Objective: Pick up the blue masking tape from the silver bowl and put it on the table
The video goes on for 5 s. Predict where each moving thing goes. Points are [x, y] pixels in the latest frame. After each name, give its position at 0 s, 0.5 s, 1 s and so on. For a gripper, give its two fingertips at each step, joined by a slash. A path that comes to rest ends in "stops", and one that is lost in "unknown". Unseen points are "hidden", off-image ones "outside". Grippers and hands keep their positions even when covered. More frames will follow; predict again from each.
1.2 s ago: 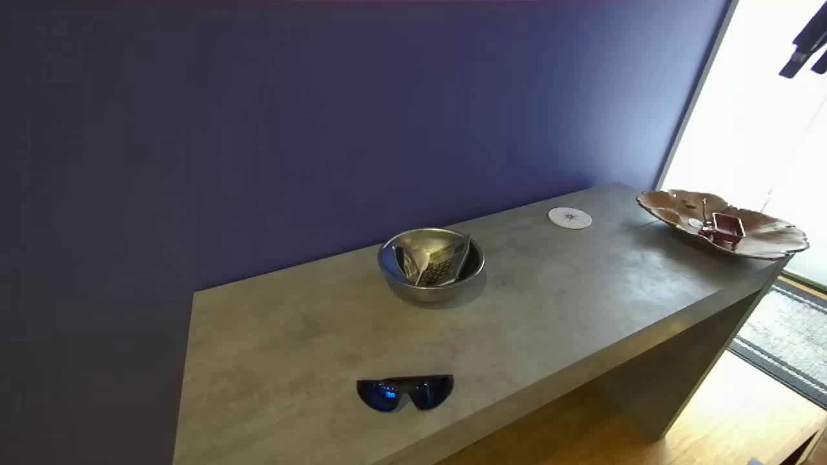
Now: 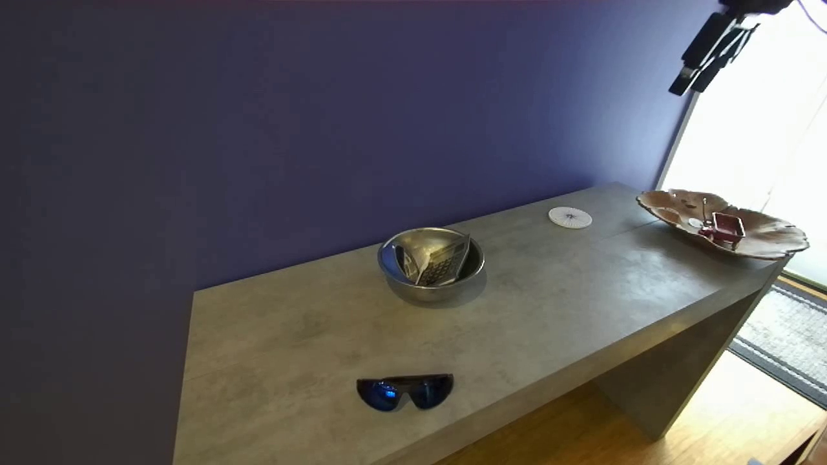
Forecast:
blue masking tape roll: [399, 265] [399, 265] [399, 265] [399, 265] [399, 265] [399, 265] [399, 265] [399, 265] [399, 265] [397, 264] [380, 238]
gripper: [695, 90]/[674, 93] [637, 119]/[618, 124] [609, 131]/[574, 128] [545, 179]/[507, 184] [519, 184]/[483, 187] [443, 218]/[414, 220] [414, 239]/[387, 235] [418, 250]/[390, 244] [407, 256]/[375, 245] [390, 259]/[376, 253] [382, 248]/[377, 245]

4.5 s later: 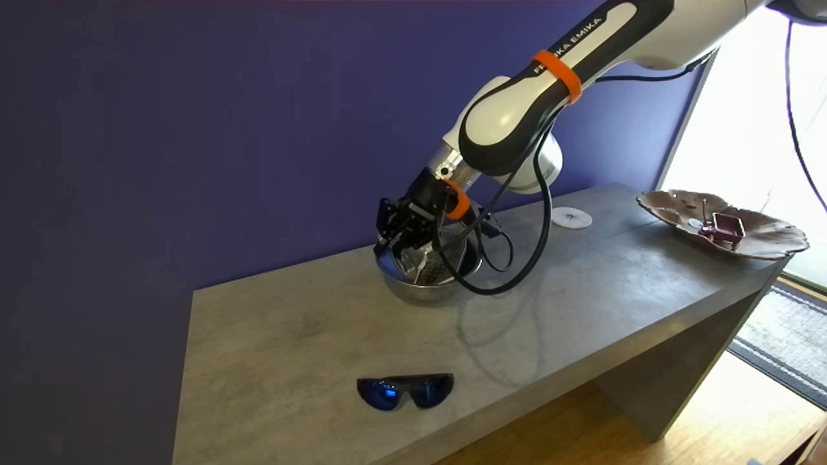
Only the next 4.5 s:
blue masking tape roll: [397, 264] [379, 236] [400, 219] [472, 203] [535, 209] [576, 222] [584, 222] [562, 220] [535, 222] [522, 235]
gripper: [389, 259]/[376, 253] [380, 245]/[375, 243] [370, 198]/[365, 195] [461, 193]/[456, 191] [506, 193]/[501, 191] [568, 227]/[563, 227] [569, 222]/[564, 223] [548, 220]/[545, 222] [521, 229]/[518, 231] [511, 236]/[506, 240]

